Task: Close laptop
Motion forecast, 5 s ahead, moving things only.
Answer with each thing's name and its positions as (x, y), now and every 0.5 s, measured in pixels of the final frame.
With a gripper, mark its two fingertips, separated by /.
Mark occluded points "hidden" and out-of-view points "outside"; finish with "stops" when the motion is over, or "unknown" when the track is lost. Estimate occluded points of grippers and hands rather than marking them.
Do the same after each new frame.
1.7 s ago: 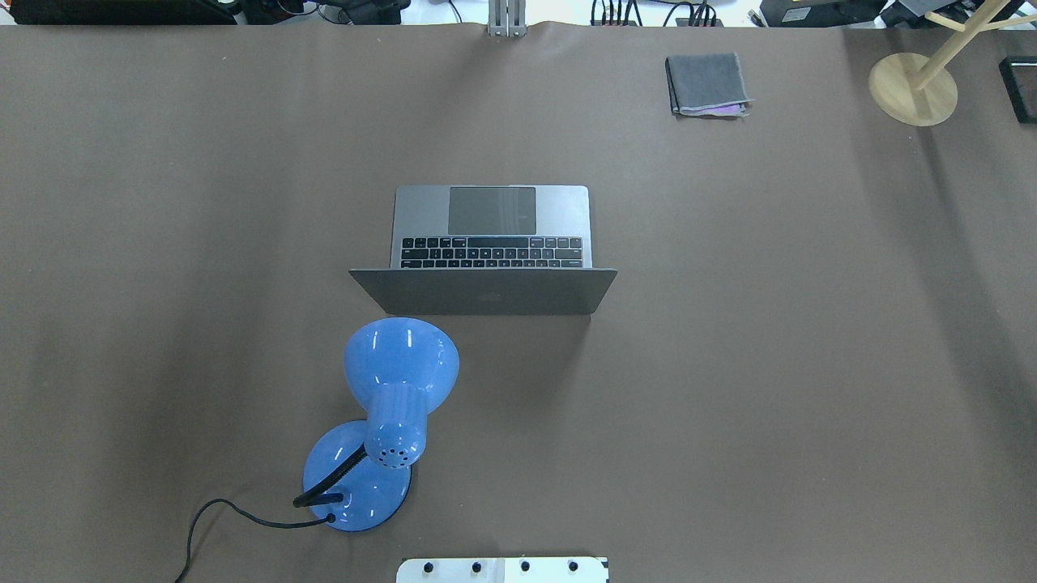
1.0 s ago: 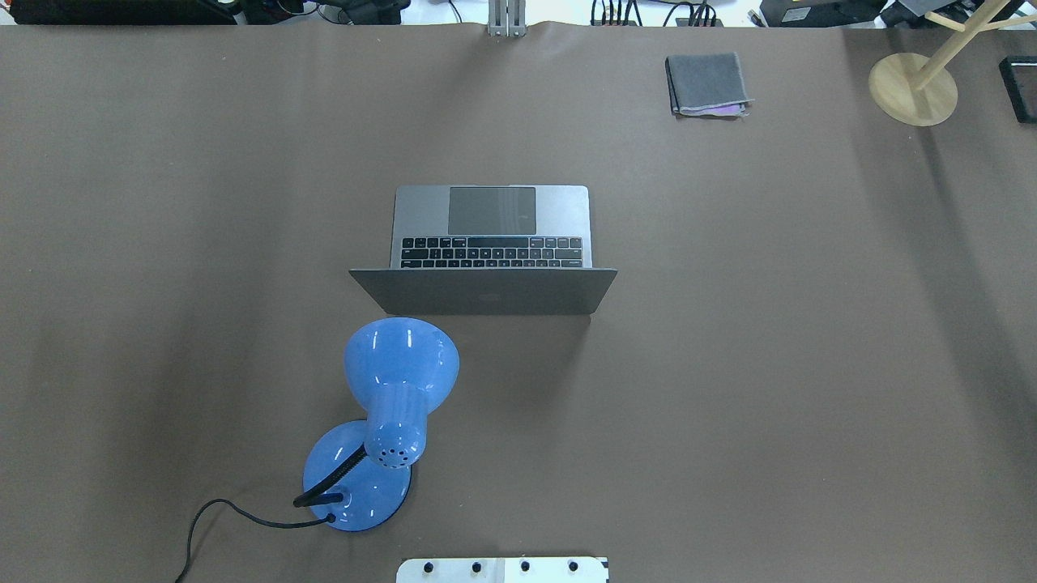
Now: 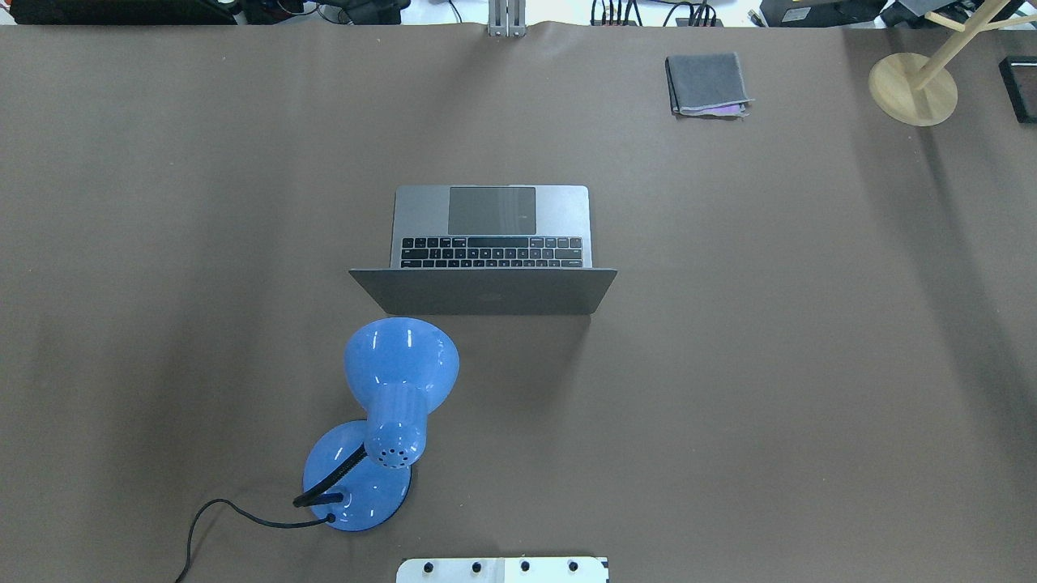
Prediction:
robot's left gripper: outside outside outside outside outside outside outside outside (11, 133)/(73, 116) (130, 170)/(183, 149) (230, 222)/(236, 220)
robot's right gripper: outside outside outside outside outside outside outside (1033, 134)/outside (855, 130)/(917, 135) (719, 177)/(763, 189) (674, 267)/(677, 267)

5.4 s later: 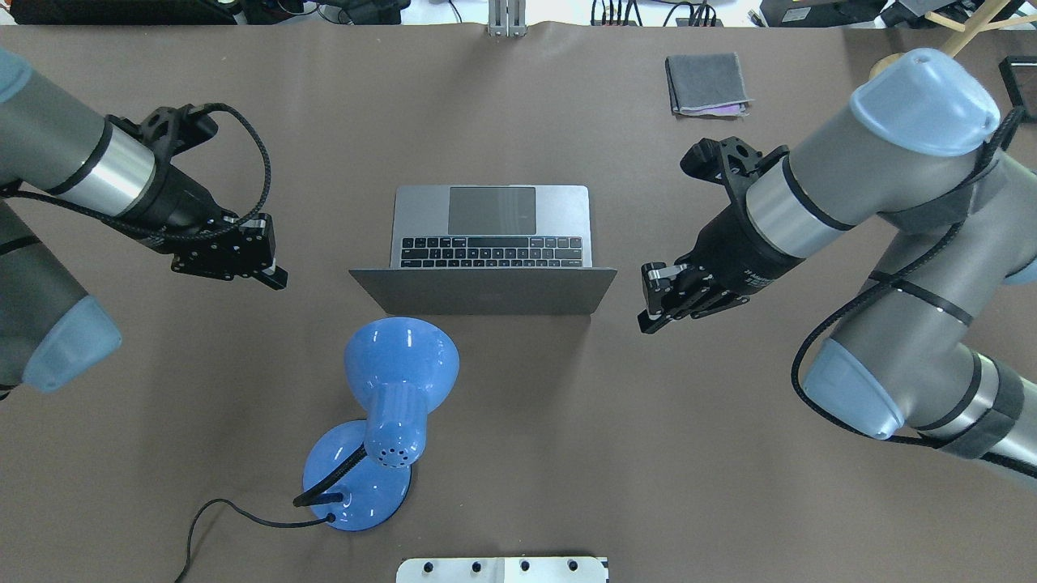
robot's left gripper: (282, 279)/(282, 279) (325, 323)/(325, 323) (379, 347)/(379, 347) (411, 336)/(411, 336) (421, 297)/(421, 297) (421, 247)/(421, 247) (426, 215)/(426, 215) (424, 199)/(424, 199) (423, 209)/(423, 209) (434, 199)/(434, 199) (419, 172)/(419, 172)
robot's right gripper: (644, 323)/(644, 323) (603, 362)/(603, 362) (582, 347)/(582, 347) (570, 304)/(570, 304) (564, 268)/(564, 268) (546, 238)/(546, 238) (532, 210)/(532, 210) (530, 193)/(530, 193) (536, 214)/(536, 214) (533, 171)/(533, 171) (573, 117)/(611, 128)

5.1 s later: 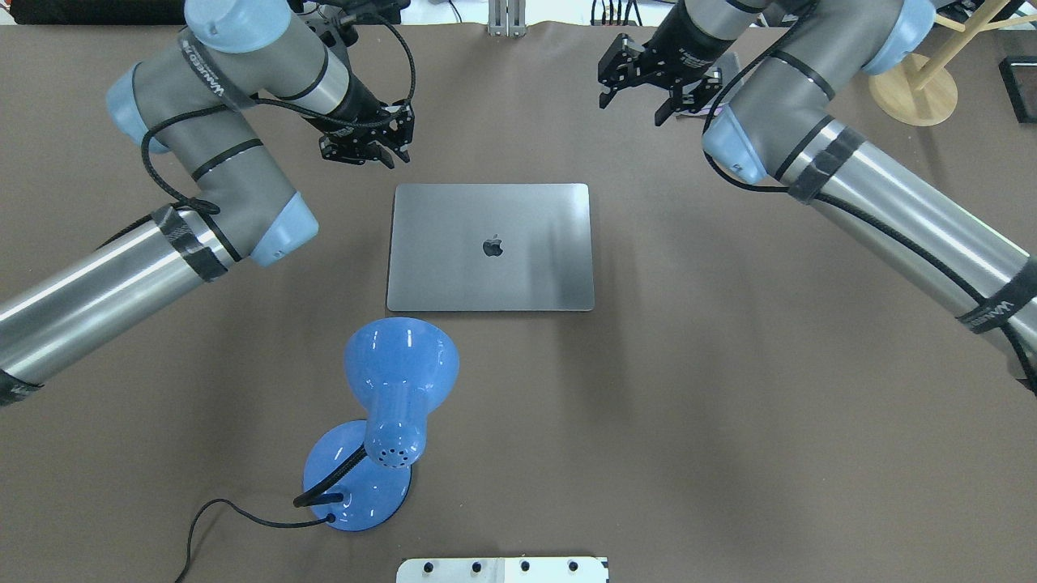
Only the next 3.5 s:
robot's left gripper: (393, 162)/(401, 158) (204, 116)/(257, 96) (41, 124)/(101, 109) outside outside outside outside outside
robot's right gripper: (606, 105)/(655, 120) (768, 87)/(822, 89) (959, 95)/(1020, 80) outside outside stops

